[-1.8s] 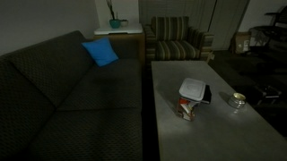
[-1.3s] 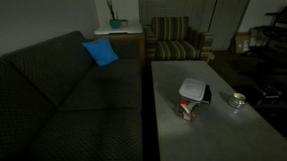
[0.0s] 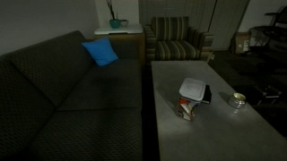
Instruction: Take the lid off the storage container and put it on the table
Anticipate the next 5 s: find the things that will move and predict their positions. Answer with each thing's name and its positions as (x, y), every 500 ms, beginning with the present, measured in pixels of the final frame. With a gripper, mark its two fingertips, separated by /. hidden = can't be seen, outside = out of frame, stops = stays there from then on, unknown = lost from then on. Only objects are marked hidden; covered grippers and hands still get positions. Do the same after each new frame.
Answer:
gripper: outside outside outside (222, 21)/(220, 22) (218, 23)/(216, 25) (204, 47)/(202, 50) (196, 68)/(196, 71) (195, 70)/(194, 74) (195, 74)/(193, 80) (196, 81)/(194, 85) (192, 83)/(192, 83)

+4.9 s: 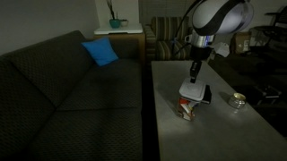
gripper: (193, 82)/(193, 83) (191, 86)/(191, 86) (191, 88)/(191, 88) (191, 89)/(191, 89) (191, 89)/(191, 89) (191, 84)/(191, 84) (192, 83)/(191, 84) (194, 78)/(192, 83) (195, 78)/(192, 85) (196, 84)/(192, 92) (194, 84)/(192, 89)

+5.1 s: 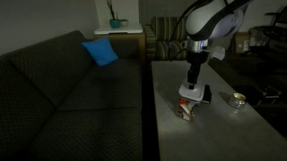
white square lid: (191, 91) (192, 90) (192, 87) (192, 78) (197, 77) (214, 89) (235, 114) (235, 120) (223, 121) (214, 125) (212, 124)
gripper: (194, 85)/(192, 89) (194, 84)/(191, 89) (195, 82)/(192, 86) (195, 72)/(191, 77) (197, 68)/(194, 72) (215, 80)/(212, 85) (240, 109)/(235, 114) (241, 112)/(232, 114) (226, 120)/(216, 120) (218, 123)/(209, 122) (218, 122)/(206, 121)

